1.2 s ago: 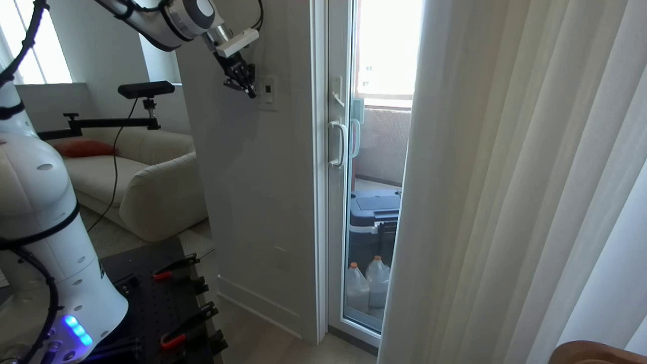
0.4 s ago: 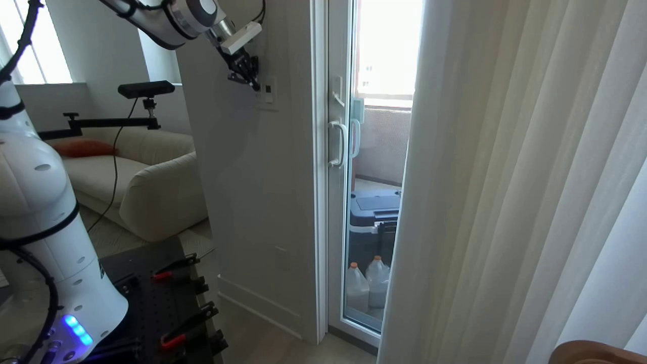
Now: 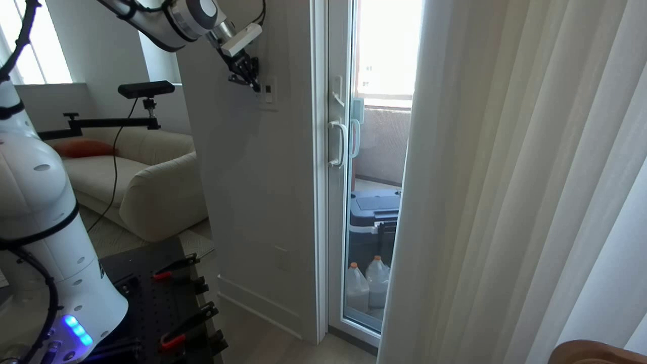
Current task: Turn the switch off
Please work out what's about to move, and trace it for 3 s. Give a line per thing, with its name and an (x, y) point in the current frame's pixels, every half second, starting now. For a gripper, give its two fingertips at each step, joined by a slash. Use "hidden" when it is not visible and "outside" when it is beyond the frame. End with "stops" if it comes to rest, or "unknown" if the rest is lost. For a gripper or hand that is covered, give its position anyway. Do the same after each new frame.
gripper: (258, 91)/(258, 91) (259, 95)/(259, 95) (259, 95)/(259, 95) (261, 91)/(261, 91) (271, 63)/(259, 65) (280, 43)/(251, 44) (247, 38)/(207, 35)

